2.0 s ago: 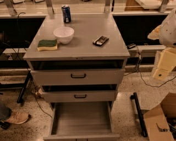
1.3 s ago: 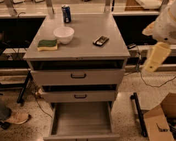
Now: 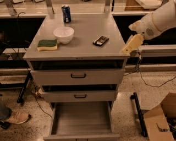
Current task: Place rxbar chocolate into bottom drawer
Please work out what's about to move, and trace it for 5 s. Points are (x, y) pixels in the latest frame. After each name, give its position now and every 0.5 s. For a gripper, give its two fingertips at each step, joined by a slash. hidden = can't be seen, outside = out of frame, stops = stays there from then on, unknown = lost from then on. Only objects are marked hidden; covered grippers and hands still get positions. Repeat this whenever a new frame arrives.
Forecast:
robot gripper with yellow fingers: (122, 53)/(129, 27) (111, 48)/(119, 24) (98, 46)/(110, 25) (94, 44)/(107, 24) (93, 42)/(107, 23) (93, 42)/(106, 25) (93, 44)/(105, 28) (94, 45)/(103, 30) (94, 45)/(101, 34) (94, 45)/(98, 38) (94, 45)/(98, 38)

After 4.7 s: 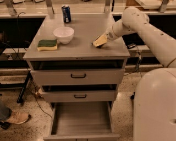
black rxbar chocolate bar: (99, 42) (99, 42) (99, 42) (99, 42) (99, 42) (99, 42) (101, 41) (105, 38) (115, 28) (116, 32) (112, 51)
robot gripper with yellow fingers: (94, 45)/(98, 38) (94, 45)/(98, 38) (94, 45)/(98, 38) (94, 45)/(98, 38) (94, 45)/(98, 38) (94, 45)/(98, 38) (95, 45)/(100, 37) (100, 43)/(105, 32) (109, 35)/(115, 18) (110, 39)/(116, 23) (107, 57)/(111, 42)

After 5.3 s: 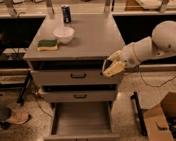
black rxbar chocolate bar: (109, 69) (107, 73) (100, 83) (94, 89) (92, 92) (91, 97) (90, 103) (84, 108) (81, 110) (80, 111) (77, 112)
robot gripper with yellow fingers: (104, 75)/(107, 60) (102, 79)/(105, 65) (96, 88)/(99, 76) (90, 94)/(93, 83) (88, 97)/(91, 86) (87, 103)/(90, 91) (86, 108)/(89, 97) (80, 113)/(84, 102) (76, 115)/(81, 105) (75, 116)/(80, 105) (73, 117)/(78, 107)

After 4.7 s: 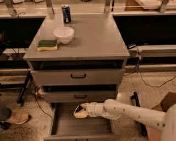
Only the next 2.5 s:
black rxbar chocolate bar: (79, 112) (76, 113) (74, 115) (73, 116) (73, 120) (73, 125)
robot gripper with yellow fingers: (75, 116)/(79, 106) (72, 117)/(77, 107) (70, 119)/(75, 109) (69, 120)/(74, 110) (67, 123)/(74, 110) (66, 126)/(75, 108)

